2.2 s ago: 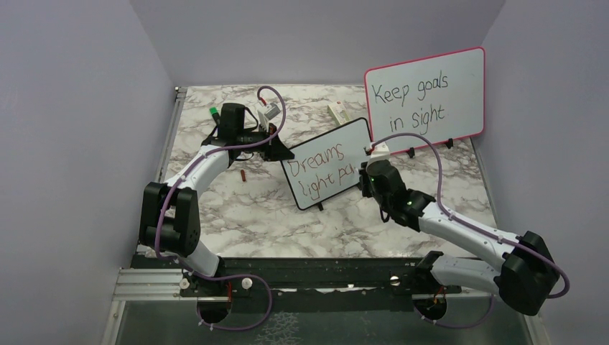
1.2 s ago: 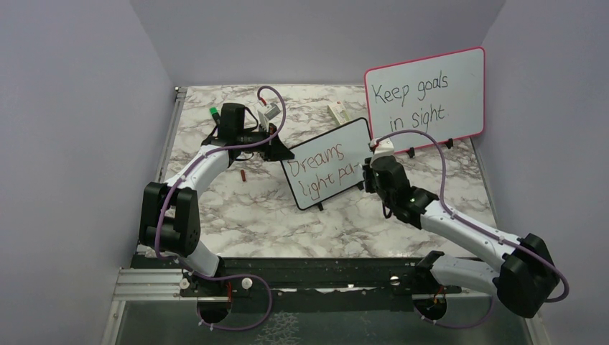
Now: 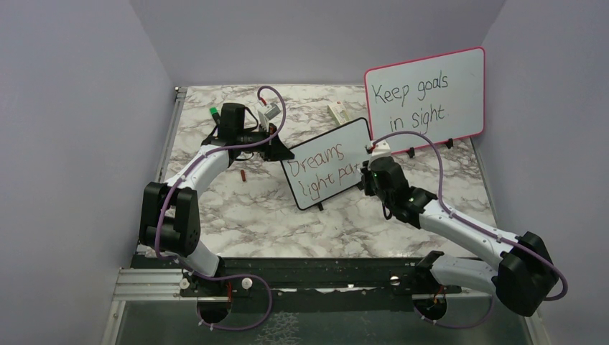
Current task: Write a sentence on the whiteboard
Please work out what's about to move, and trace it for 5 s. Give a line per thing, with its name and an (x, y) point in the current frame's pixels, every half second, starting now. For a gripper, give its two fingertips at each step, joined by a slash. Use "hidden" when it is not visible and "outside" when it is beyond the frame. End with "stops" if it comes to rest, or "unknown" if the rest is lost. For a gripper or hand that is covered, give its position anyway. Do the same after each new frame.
robot's right gripper: (364, 176)/(366, 176) (366, 177)/(368, 176) (367, 173)/(370, 172) (367, 161)/(370, 160) (367, 169)/(370, 168) (369, 178)/(372, 178) (368, 172)/(371, 171) (369, 171)/(371, 170) (372, 168)/(375, 168) (373, 175)/(376, 175) (377, 172)/(379, 172)

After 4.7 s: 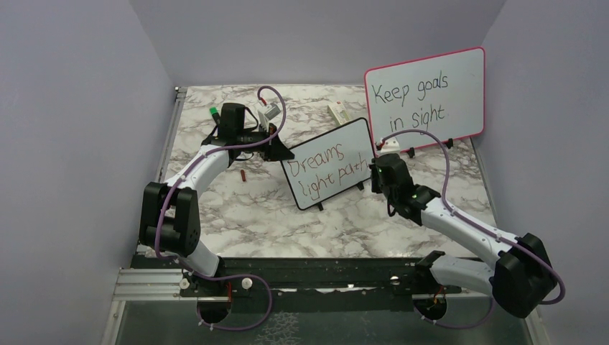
white marker pen: (375, 169) (380, 166) (379, 166) (387, 168) (398, 169) (406, 172) (409, 174) (411, 173) (410, 173) (407, 174) (404, 174)
robot's left gripper: (294, 155)/(294, 155) (294, 155)/(294, 155) (294, 155)/(294, 155) (294, 155)/(294, 155) (286, 153)/(292, 156) (254, 137)/(278, 142) (228, 158)/(256, 153) (229, 178)/(248, 172) (234, 176)/(244, 173) (240, 175)/(244, 174) (240, 170)/(241, 169)
robot's right gripper: (374, 175)/(376, 174) (378, 171)/(381, 171) (376, 172)/(378, 172) (383, 168)/(386, 168) (396, 169)/(399, 169) (406, 172)/(409, 172) (410, 172)/(414, 172) (411, 172)/(414, 172) (410, 172)/(413, 172) (408, 172)/(412, 172) (405, 173)/(408, 172)

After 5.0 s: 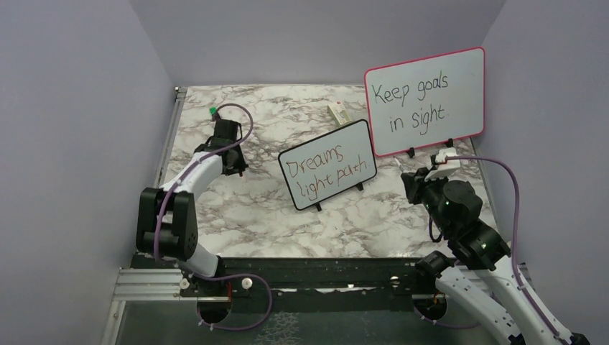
white marker pen: (404, 174) (381, 169) (355, 166) (333, 165) (324, 163) (314, 161) (310, 160) stops
red marker cap: (241, 172) (247, 156) (261, 144) (279, 142) (283, 141) (287, 140) (289, 140) (289, 140) (290, 141) (290, 141) (295, 142)
robot's left gripper: (240, 169)/(241, 169) (238, 146)/(239, 146) (263, 141)/(264, 140) (276, 136)/(277, 136) (282, 134)/(282, 133) (284, 134)/(284, 134) (287, 135)/(288, 134) (288, 135)/(288, 134) (289, 135)/(289, 135) (290, 136)/(290, 136) (295, 139)/(295, 138)
robot's right gripper: (405, 173)/(408, 172) (385, 171)/(388, 170) (353, 167)/(356, 165) (331, 168)/(333, 166) (314, 168)/(316, 166) (311, 164)/(313, 162) (310, 165)/(312, 163) (310, 165)/(312, 163) (310, 164)/(312, 162) stops

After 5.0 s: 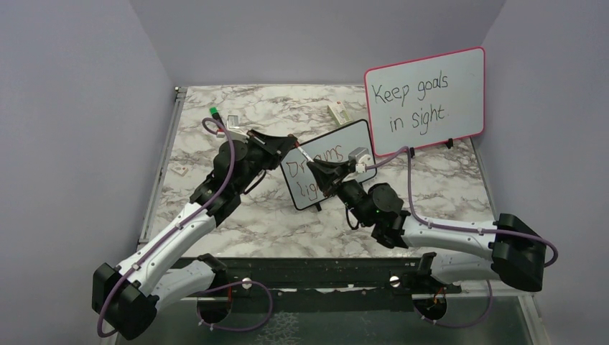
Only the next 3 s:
white marker pen: (309, 159) (308, 158) (308, 159) (332, 162) (357, 192) (358, 219) (357, 229)
red marker cap: (295, 142) (295, 142) (294, 143) (320, 148) (349, 180) (351, 206) (348, 214)
robot's left gripper: (295, 139)/(295, 138) (296, 139)/(296, 138) (296, 138)/(297, 137) (287, 159)/(293, 151) (239, 175)/(265, 169) (221, 184)/(248, 182) (211, 192)/(238, 191)
robot's right gripper: (310, 160)/(312, 158) (306, 156)/(309, 154) (306, 155)/(308, 154) (334, 160)/(336, 159) (361, 194)/(364, 193) (359, 222)/(362, 222) (358, 216)/(382, 219)

